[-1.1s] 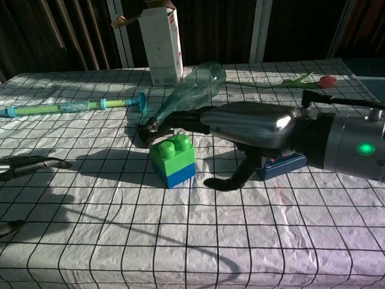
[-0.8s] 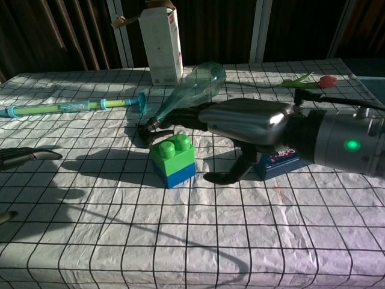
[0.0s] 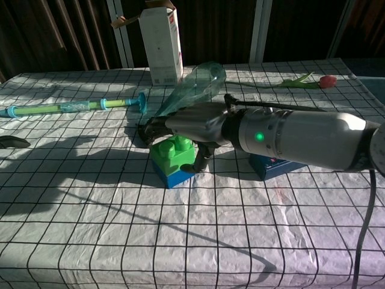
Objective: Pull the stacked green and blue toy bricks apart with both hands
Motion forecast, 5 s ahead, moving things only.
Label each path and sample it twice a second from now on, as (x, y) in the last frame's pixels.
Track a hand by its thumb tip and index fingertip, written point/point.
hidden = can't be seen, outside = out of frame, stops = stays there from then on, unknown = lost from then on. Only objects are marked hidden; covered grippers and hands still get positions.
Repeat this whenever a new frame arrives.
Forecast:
green toy brick: (173, 155) (170, 155) (171, 154) (160, 109) (116, 49) (77, 51) (75, 54) (90, 39) (145, 30) (214, 73) (232, 137)
blue toy brick: (173, 169) (172, 169) (172, 168) (156, 127) (105, 72) (63, 75) (61, 79) (53, 71) (39, 80) (37, 130) (44, 171)
left robot hand: (0, 190)/(30, 144) (0, 191)/(28, 146) (0, 191)/(27, 146) (0, 164)/(29, 127) (9, 113)/(54, 90) (67, 106)/(40, 81) (70, 99)/(39, 79) (60, 91)/(28, 69) (42, 103)/(17, 75) (32, 153)/(27, 113) (31, 191)/(45, 151)
right robot hand: (181, 167)/(147, 134) (171, 166)/(148, 137) (173, 166)/(151, 136) (160, 124)/(135, 91) (110, 64)/(89, 21) (66, 68)/(53, 21) (64, 71)/(51, 24) (80, 53)/(66, 12) (137, 41)/(124, 9) (211, 84)/(197, 51) (231, 148)/(213, 123)

